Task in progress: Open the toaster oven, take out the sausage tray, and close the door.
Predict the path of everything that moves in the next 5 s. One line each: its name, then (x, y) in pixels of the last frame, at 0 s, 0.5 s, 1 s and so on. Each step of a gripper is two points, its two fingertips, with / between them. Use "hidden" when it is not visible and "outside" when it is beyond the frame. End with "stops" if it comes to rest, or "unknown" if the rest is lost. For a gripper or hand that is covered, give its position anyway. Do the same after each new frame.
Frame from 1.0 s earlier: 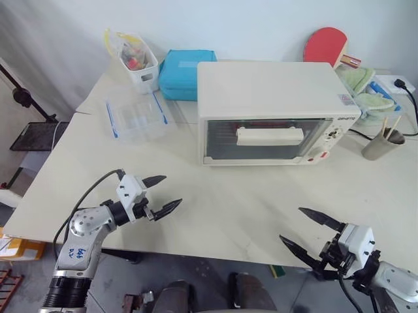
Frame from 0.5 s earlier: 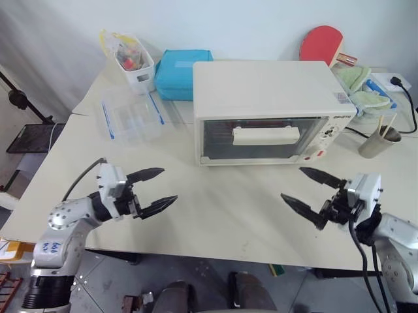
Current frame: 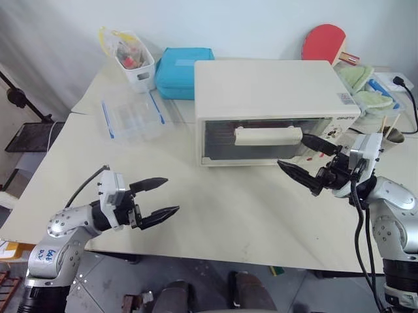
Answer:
glass toaster oven door with white handle: (261, 140) (262, 159) (266, 166) (268, 177) (255, 189) (259, 190) (254, 190) (251, 188) (248, 185) stops
ridged metal baking tray: (250, 126) (248, 126) (253, 127) (255, 126) (248, 126) (252, 126) (247, 125) (247, 126) (247, 132) (249, 153) (256, 166)
red sausage: hidden (231, 122) (236, 123) (238, 122) (231, 122) (235, 122) (231, 121) (231, 121) (229, 125) (231, 148) (239, 157)
red sausage: hidden (265, 121) (269, 122) (271, 122) (264, 121) (268, 121) (263, 121) (264, 121) (266, 127) (270, 153) (278, 164)
left gripper: (168, 179)/(180, 207) (172, 160)/(182, 180) (208, 147)/(208, 150) (228, 163)/(228, 166) (224, 187)/(224, 190) (197, 175)/(208, 199) (180, 166)/(199, 190) (201, 146)/(220, 170) (209, 136)/(224, 158) (201, 136)/(214, 156) (182, 152)/(192, 164)
right gripper: (294, 134)/(277, 160) (285, 165)/(269, 195) (291, 174)/(274, 207) (313, 184)/(291, 212) (346, 162)/(314, 188) (276, 127)/(251, 155) (260, 127)/(257, 135) (255, 132)/(255, 135) (254, 137)/(255, 140) (255, 163)/(256, 167) (263, 175)/(263, 179)

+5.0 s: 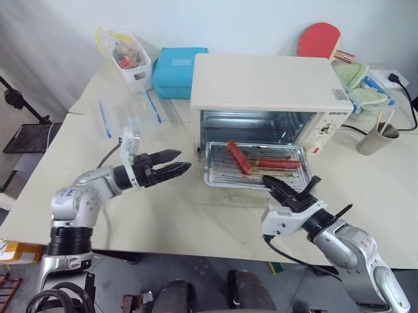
glass toaster oven door with white handle: (248, 183) (248, 184) (248, 184) (246, 183) (247, 183) (250, 184) (257, 149) (262, 136) (266, 137) (274, 138) (281, 140)
ridged metal baking tray: (256, 166) (241, 167) (231, 166) (223, 160) (175, 182) (132, 192) (131, 191) (150, 192) (198, 200) (243, 200) (253, 202)
red sausage: (239, 157) (222, 160) (212, 161) (204, 165) (155, 192) (120, 205) (123, 204) (140, 202) (181, 205) (227, 200) (243, 202)
red sausage: (278, 164) (262, 161) (251, 160) (245, 166) (201, 186) (161, 185) (160, 184) (176, 189) (216, 207) (259, 215) (272, 213)
left gripper: (182, 152)/(192, 164) (193, 163)/(196, 169) (199, 169)/(198, 173) (191, 168)/(190, 171) (148, 194)/(147, 198) (112, 210)/(112, 214) (113, 210)/(114, 213) (130, 207)/(130, 211) (168, 205)/(167, 209) (213, 194)/(211, 196) (229, 194)/(226, 196)
right gripper: (263, 175)/(263, 179) (248, 175)/(249, 178) (241, 174)/(240, 179) (245, 171)/(238, 188) (296, 181)/(289, 194) (296, 205)/(299, 210) (301, 166)/(301, 169) (307, 157)/(302, 169) (310, 201)/(299, 237) (335, 222)/(317, 256) (338, 225)/(316, 258)

